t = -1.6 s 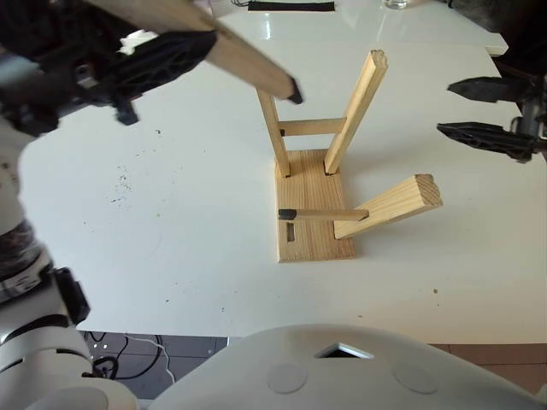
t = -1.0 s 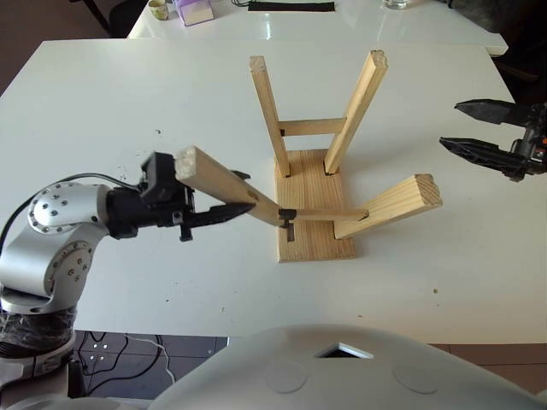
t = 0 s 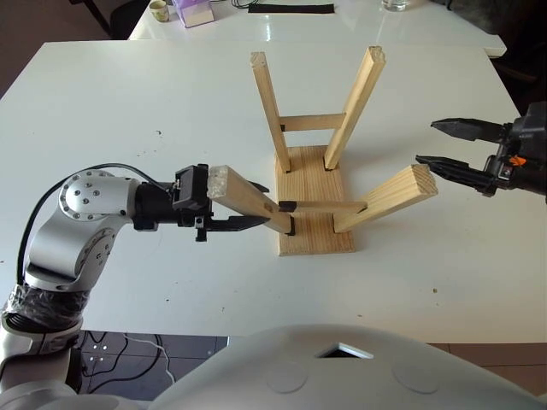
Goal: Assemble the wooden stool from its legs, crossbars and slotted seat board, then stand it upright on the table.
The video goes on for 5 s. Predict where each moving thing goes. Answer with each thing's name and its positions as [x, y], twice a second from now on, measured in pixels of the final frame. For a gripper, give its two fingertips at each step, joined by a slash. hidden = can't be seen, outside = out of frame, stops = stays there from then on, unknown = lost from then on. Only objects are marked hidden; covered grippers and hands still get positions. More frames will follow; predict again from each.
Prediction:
wooden stool leg: [248, 200] [243, 187] [239, 173] [246, 165] [255, 155] [261, 149] [265, 147] [267, 147] [268, 148] [265, 148] [263, 145]
wooden stool with slotted seat: [327, 169] [317, 161] [306, 153] [309, 146] [314, 139] [317, 136] [319, 133] [319, 132] [319, 132] [314, 131] [309, 127]
left gripper: [270, 219]/[269, 190] [264, 206]/[263, 179] [258, 193]/[256, 168] [264, 184]/[263, 160] [272, 174]/[271, 151] [278, 168]/[277, 146] [282, 166]/[280, 144] [284, 165]/[281, 143] [284, 166]/[281, 144] [281, 166]/[277, 143] [280, 162]/[276, 140]
right gripper: [415, 158]/[431, 124] [409, 164]/[424, 132] [403, 171]/[417, 140] [392, 169]/[406, 135] [383, 131]/[401, 85] [314, 84]/[337, 50] [292, 62]/[306, 52] [360, 68]/[367, 65] [458, 88]/[467, 83] [475, 112]/[485, 105] [452, 111]/[463, 105]

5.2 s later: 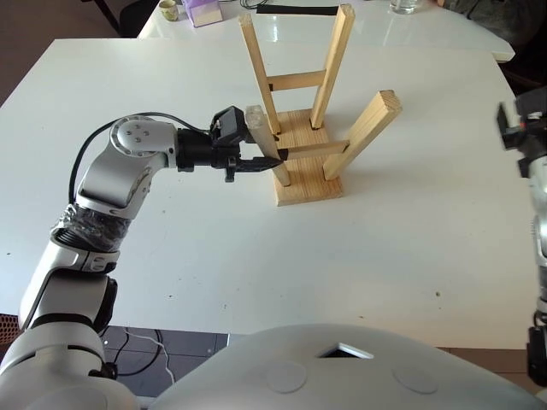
wooden stool leg: [267, 143] [264, 148] [315, 182] [315, 192] [278, 187] [241, 182] [219, 184] [206, 189] [193, 195] [214, 175] [235, 154]
wooden stool with slotted seat: [311, 126] [298, 125] [308, 146] [305, 154] [303, 160] [300, 166] [295, 172] [287, 179] [279, 185] [284, 187] [289, 188]
left gripper: [284, 161]/[279, 139] [281, 166]/[276, 143] [324, 209]/[316, 179] [294, 229]/[283, 198] [271, 215]/[260, 190] [248, 202]/[238, 183] [235, 211]/[227, 192] [228, 235]/[222, 211] [222, 259]/[218, 231] [211, 255]/[207, 224] [200, 251]/[195, 218]
right gripper: [519, 101]/[530, 96] [363, 109]/[373, 104] [385, 139]/[396, 129] [388, 199]/[405, 174] [373, 206]/[388, 184] [359, 212]/[371, 193] [357, 218]/[366, 201] [364, 224]/[370, 208] [370, 229]/[374, 215] [388, 231]/[394, 214] [405, 233]/[413, 213]

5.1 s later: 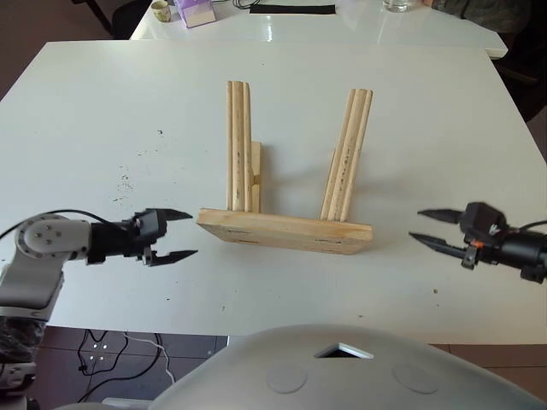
wooden stool leg: [239, 150] [242, 151] [246, 152] [250, 172] [254, 197] [247, 213] [238, 226] [246, 196] [248, 187] stops
wooden stool with slotted seat: [290, 189] [293, 190] [297, 191] [314, 177] [334, 160] [323, 164] [303, 173] [309, 149] [309, 138] stops
left gripper: [198, 250]/[193, 217] [220, 248]/[214, 220] [241, 245]/[235, 222] [238, 234]/[233, 212] [228, 220]/[226, 199] [214, 220]/[213, 206] [199, 222]/[197, 219] [212, 155]/[210, 174] [171, 60]/[163, 76] [208, 115]/[201, 110] [221, 133]/[214, 124]
right gripper: [409, 233]/[417, 213] [380, 243]/[388, 223] [352, 253]/[360, 234] [380, 251]/[388, 231] [423, 245]/[432, 225] [421, 234]/[427, 221] [409, 221]/[410, 218] [393, 173]/[397, 179] [452, 74]/[456, 86] [408, 118]/[418, 114] [391, 135]/[403, 126]

